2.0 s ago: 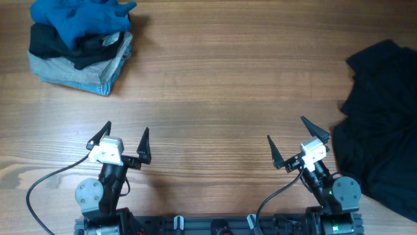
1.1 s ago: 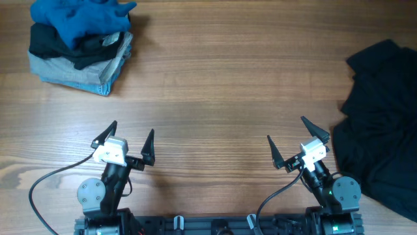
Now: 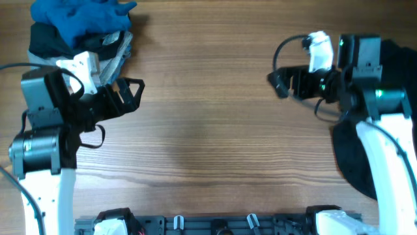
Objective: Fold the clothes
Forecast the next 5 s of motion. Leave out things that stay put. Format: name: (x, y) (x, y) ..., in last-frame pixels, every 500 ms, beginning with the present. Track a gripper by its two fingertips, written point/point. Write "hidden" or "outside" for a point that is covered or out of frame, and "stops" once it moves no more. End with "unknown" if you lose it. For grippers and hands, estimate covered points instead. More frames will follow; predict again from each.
black t-shirt: (386, 129) (386, 129) (326, 123) (278, 117) (264, 116) (225, 109) (227, 108) (252, 105) (278, 102) (214, 95) (212, 95)
robot's left gripper: (112, 91)/(142, 84) (119, 95)/(146, 87) (112, 100)/(139, 93) (147, 92)/(149, 92) (212, 94)/(212, 94) (146, 94)/(147, 94) (134, 85)/(142, 82) (173, 74)/(185, 75) (196, 91)/(196, 91) (131, 103)/(143, 99) (120, 91)/(140, 84)
robot's right gripper: (270, 77)/(301, 75) (338, 90)/(355, 103) (219, 96)/(219, 96) (223, 92)/(244, 83) (309, 94)/(319, 100) (325, 108)/(348, 126) (347, 99)/(347, 99) (387, 48)/(399, 68) (343, 80)/(362, 99) (285, 130)/(298, 137) (258, 137)/(261, 138)

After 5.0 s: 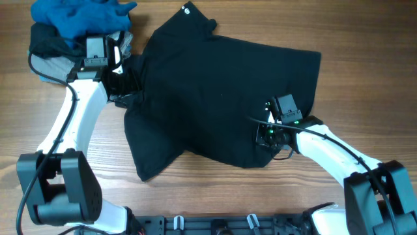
black t-shirt: (212, 95) (217, 98) (232, 102) (238, 103) (240, 102) (243, 100) (246, 97) (236, 96) (218, 95) (213, 96) (211, 96)
robot's left gripper: (120, 91)/(140, 84) (120, 92)/(140, 86) (124, 94)/(142, 88) (180, 76)/(182, 76) (160, 67)/(167, 67) (152, 74)/(172, 73) (164, 109)/(165, 108) (134, 91)/(143, 88) (131, 111)/(148, 106) (136, 152)/(154, 143) (162, 180)/(166, 177)
robot's right gripper: (258, 137)/(261, 138) (307, 143)/(319, 156) (309, 155)/(309, 155) (329, 97)/(340, 109) (313, 96)/(326, 103) (324, 83)/(325, 83) (342, 71)/(353, 82) (316, 108)/(330, 122) (304, 144)/(316, 160) (306, 150)/(307, 150) (307, 148)/(307, 149)

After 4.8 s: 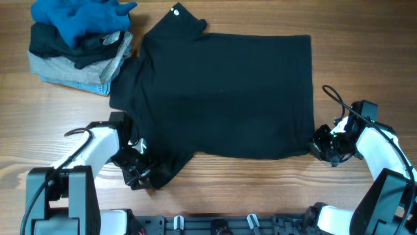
black t-shirt: (211, 96) (211, 96) (212, 95) (213, 96) (217, 86) (220, 78) (222, 75) (221, 76) (220, 76) (222, 86) (222, 90)
robot's left gripper: (153, 184)/(169, 172) (160, 181)/(160, 181) (152, 165)/(152, 165) (152, 162)/(152, 162) (148, 124)/(148, 124) (147, 86)/(147, 86) (134, 103)/(151, 100) (136, 103)/(136, 103) (134, 103)/(134, 103) (133, 112)/(133, 112) (144, 109)/(151, 107)
robot's right gripper: (307, 149)/(307, 149) (305, 152)/(307, 155) (306, 160)/(306, 161) (303, 155)/(312, 165) (313, 121)/(313, 122) (320, 111)/(320, 112) (322, 105)/(322, 107) (316, 95)/(318, 97) (315, 109)/(327, 118) (315, 135)/(315, 135) (319, 118)/(333, 128)

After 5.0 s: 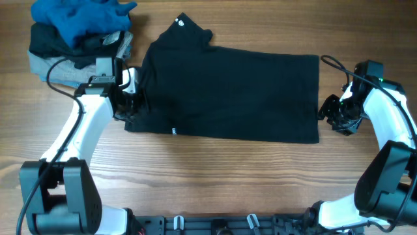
robot's left gripper: (144, 109)/(151, 107) (177, 118)/(189, 117) (178, 99)/(184, 100) (177, 119)/(177, 119) (172, 67)/(177, 68) (165, 117)/(167, 118) (166, 102)/(168, 102) (175, 98)/(190, 100) (183, 106)/(183, 106) (178, 79)/(183, 81) (173, 106)/(173, 106)

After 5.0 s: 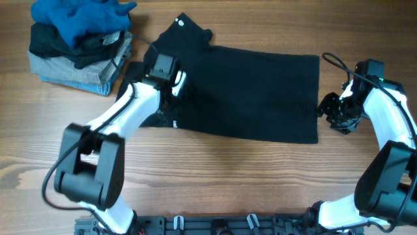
robot's left gripper: (173, 106)/(173, 106) (171, 69)/(171, 69) (160, 95)/(160, 95) (160, 73)/(165, 72) (166, 73)/(166, 73) (165, 72)/(174, 72) (185, 77)/(197, 81) (206, 83)/(206, 83) (146, 96)/(167, 99) (129, 114)/(129, 114) (117, 116)/(128, 114)
robot's right gripper: (316, 115)/(331, 125) (316, 115)/(331, 126) (316, 116)/(331, 127) (314, 115)/(330, 127) (314, 112)/(331, 125) (313, 112)/(331, 125) (312, 112)/(330, 125) (312, 112)/(330, 125) (312, 114)/(329, 127) (314, 118)/(336, 135) (305, 138)/(309, 141)

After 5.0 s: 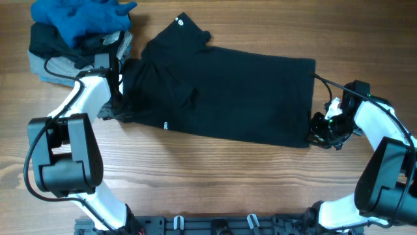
black t-shirt: (215, 91) (221, 102) (222, 110) (222, 110) (222, 110) (222, 110) (222, 110) (222, 110) (222, 110) (221, 114) (220, 119)
robot's left gripper: (117, 116)/(128, 114) (126, 127)/(126, 127) (120, 120)/(133, 115) (180, 43)/(198, 46) (183, 34)/(195, 36) (182, 37)/(182, 37) (182, 38)/(182, 38) (179, 37)/(179, 37) (178, 37)/(178, 37) (172, 43)/(172, 43) (163, 58)/(163, 58)
robot's right gripper: (305, 138)/(309, 141) (317, 158)/(318, 158) (338, 94)/(356, 108) (332, 74)/(349, 88) (329, 78)/(345, 91) (326, 68)/(341, 78) (314, 70)/(320, 73) (322, 70)/(333, 78) (319, 78)/(319, 78) (330, 76)/(330, 76) (333, 92)/(333, 92)

